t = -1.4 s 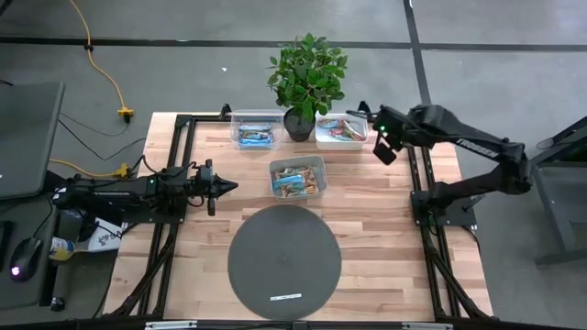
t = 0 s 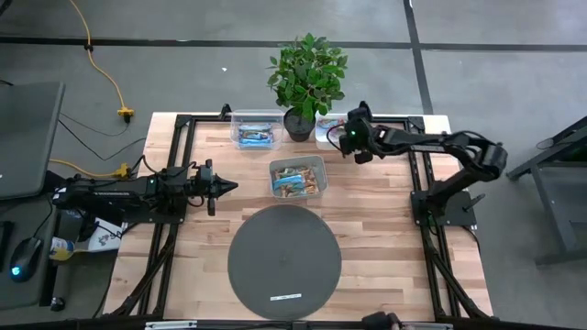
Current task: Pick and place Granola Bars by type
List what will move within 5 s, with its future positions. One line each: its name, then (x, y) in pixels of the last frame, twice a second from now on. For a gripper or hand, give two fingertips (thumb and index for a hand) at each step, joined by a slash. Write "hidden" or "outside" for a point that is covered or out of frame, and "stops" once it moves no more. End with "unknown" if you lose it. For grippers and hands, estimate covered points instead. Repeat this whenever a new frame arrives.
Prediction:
hand on the right: (393, 326)/(397, 322) (391, 320)/(398, 317) (389, 314)/(399, 313) (388, 311)/(399, 310) outside outside outside outside outside outside outside
robot's right gripper: (351, 134)/(351, 130) (345, 133)/(344, 129) (341, 132)/(342, 128) (341, 132)/(342, 127) (344, 128)/(345, 121) (359, 115)/(360, 111) (372, 122)/(373, 122) (358, 156)/(358, 156) (364, 173)/(364, 173) (375, 169)/(375, 169) (377, 170)/(377, 170)

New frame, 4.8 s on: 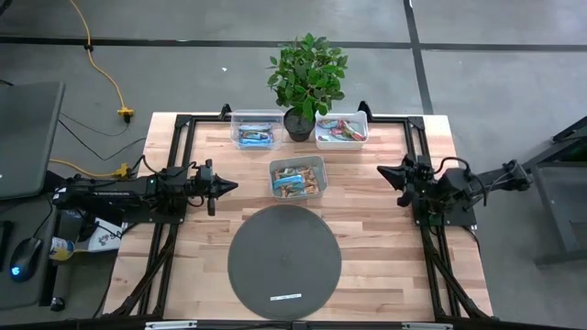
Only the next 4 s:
robot's right gripper: (377, 169)/(377, 169) (376, 174)/(376, 174) (374, 175)/(374, 175) (371, 180)/(371, 180) stops

